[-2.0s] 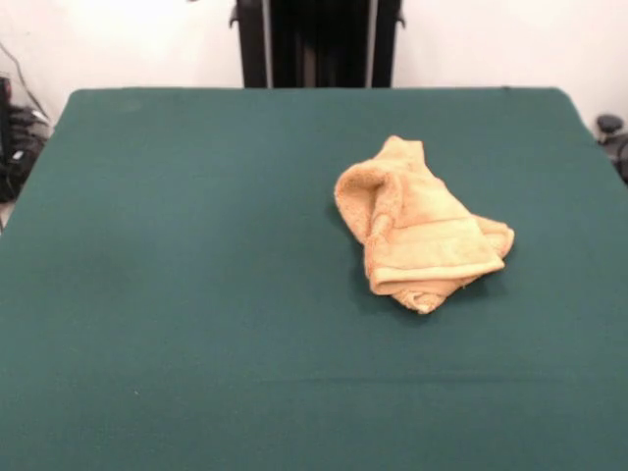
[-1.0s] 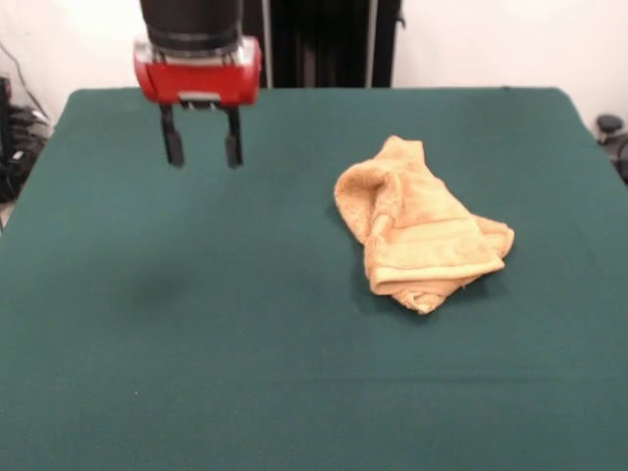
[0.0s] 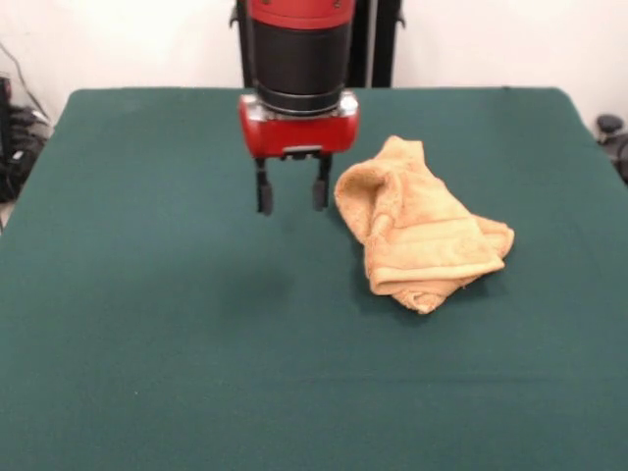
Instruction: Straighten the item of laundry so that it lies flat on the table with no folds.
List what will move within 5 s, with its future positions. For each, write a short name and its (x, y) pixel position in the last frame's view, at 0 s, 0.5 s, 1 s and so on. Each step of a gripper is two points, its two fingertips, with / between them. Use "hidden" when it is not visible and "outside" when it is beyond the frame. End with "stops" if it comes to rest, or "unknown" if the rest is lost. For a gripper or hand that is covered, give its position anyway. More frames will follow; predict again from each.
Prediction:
gripper: (312, 205)/(272, 208) (363, 206)/(324, 211) (372, 223)/(333, 229) (378, 234)/(340, 239) (397, 241)/(357, 247) (427, 244)/(384, 251) (436, 245)/(394, 252) (435, 258)/(394, 265) (424, 272)/(383, 278) (416, 285)/(376, 290) (409, 288)/(368, 293)

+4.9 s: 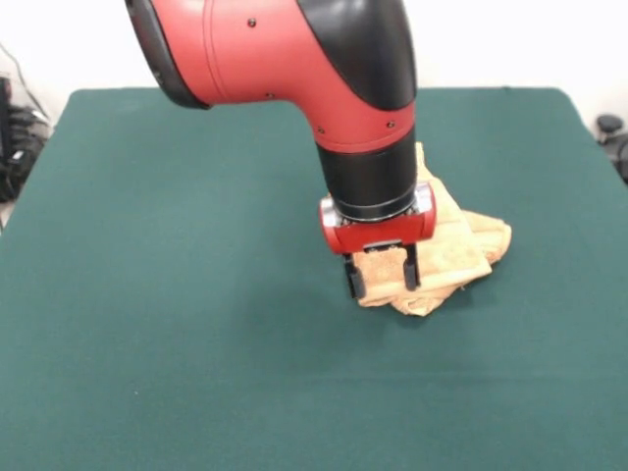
orange towel: (410, 229) (411, 229) (411, 229) (411, 229) (412, 227) (412, 223) (412, 222) (412, 220) (412, 214) (411, 209) (411, 209)
gripper: (411, 286)/(371, 291) (394, 299)/(353, 305) (376, 305)/(334, 311) (393, 311)/(352, 318) (408, 307)/(367, 314) (416, 296)/(376, 303) (417, 295)/(378, 303) (418, 296)/(378, 303) (421, 284)/(382, 291) (424, 273)/(386, 281) (424, 273)/(386, 281)

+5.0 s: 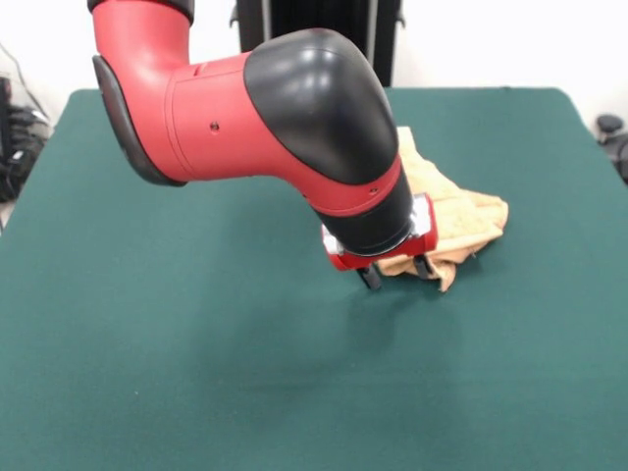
gripper: (424, 273)/(386, 281) (426, 268)/(388, 276) (413, 247)/(374, 255) (397, 238)/(357, 247) (395, 244)/(354, 252) (400, 242)/(360, 251) (415, 240)/(375, 249) (416, 243)/(376, 252) (417, 260)/(379, 268) (417, 255)/(380, 262) (417, 250)/(380, 257)

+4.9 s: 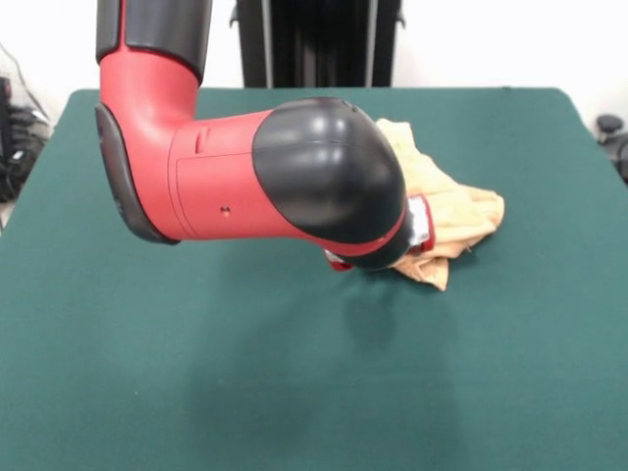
gripper: (415, 251)/(378, 258) (422, 249)/(385, 257) (411, 246)/(374, 253) (376, 244)/(338, 249) (296, 254)/(253, 254) (183, 285)/(132, 279) (205, 315)/(156, 312) (276, 313)/(235, 313) (308, 273)/(269, 275) (318, 263)/(280, 265) (318, 278)/(279, 279)

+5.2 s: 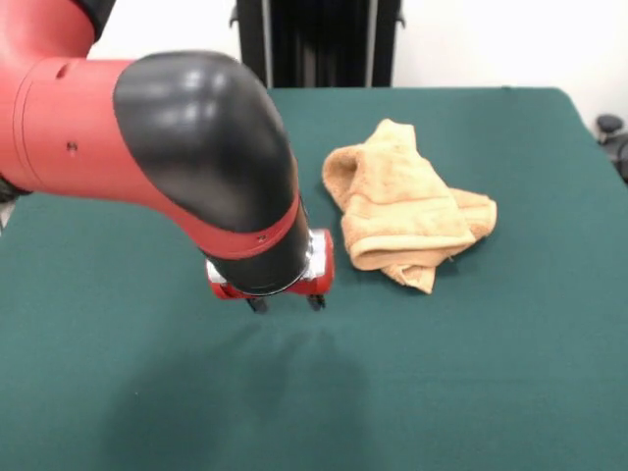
gripper: (314, 307)/(273, 309) (327, 312)/(283, 314) (349, 290)/(306, 294) (374, 272)/(334, 276) (400, 258)/(361, 263) (398, 262)/(359, 266) (378, 262)/(339, 266) (372, 264)/(332, 267) (373, 257)/(334, 260) stops

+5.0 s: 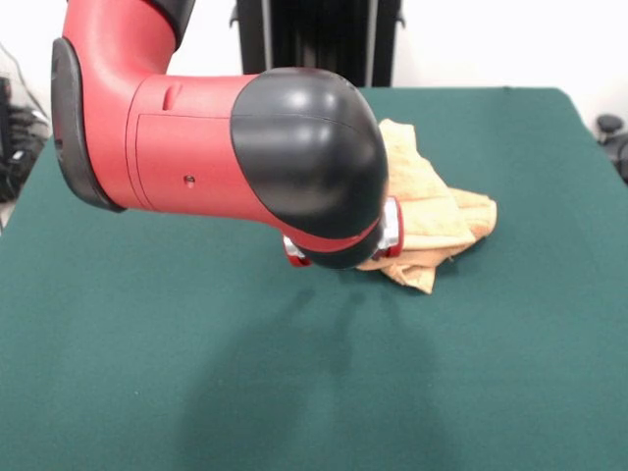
gripper: (374, 255)/(334, 258) (375, 245)/(335, 249) (359, 233)/(321, 235) (342, 236)/(306, 238) (340, 229)/(303, 230) (339, 212)/(302, 213) (347, 188)/(310, 191) (359, 188)/(321, 192) (363, 192)/(324, 195) (367, 191)/(329, 194) (365, 193)/(365, 193)

